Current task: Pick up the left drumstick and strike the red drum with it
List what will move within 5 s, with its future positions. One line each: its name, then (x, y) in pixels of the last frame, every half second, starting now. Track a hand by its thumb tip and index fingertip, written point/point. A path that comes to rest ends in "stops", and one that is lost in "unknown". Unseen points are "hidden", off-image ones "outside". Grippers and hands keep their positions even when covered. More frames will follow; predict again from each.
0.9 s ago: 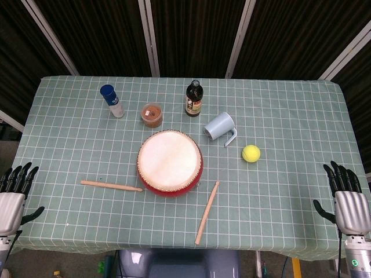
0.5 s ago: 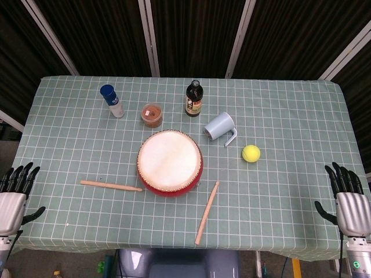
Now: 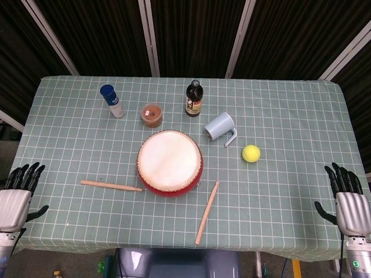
wooden drumstick: (111, 186) (111, 186) (111, 186) (111, 186) (111, 186) (112, 186) (116, 178) (121, 163) (123, 160) (131, 153) (142, 144)
left robot hand: (48, 206)/(44, 166) (72, 195)/(74, 180) (89, 189)/(90, 178) (99, 188)/(100, 180) (103, 187)/(104, 182) (104, 186)/(105, 181) (108, 179)/(108, 173) (113, 165)/(113, 159) (118, 163)/(119, 157) (125, 156)/(125, 150) (130, 145)/(131, 139)

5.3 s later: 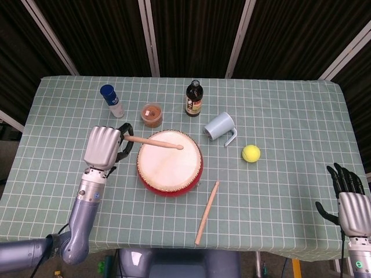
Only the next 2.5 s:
wooden drumstick: (144, 141) (128, 153) (115, 164) (104, 184) (108, 192) (115, 189)
left robot hand: (132, 141)/(132, 135) (116, 154)/(117, 148) (104, 164)/(104, 158) (95, 184)/(95, 178) (100, 197)/(103, 182) (86, 197)/(91, 161)

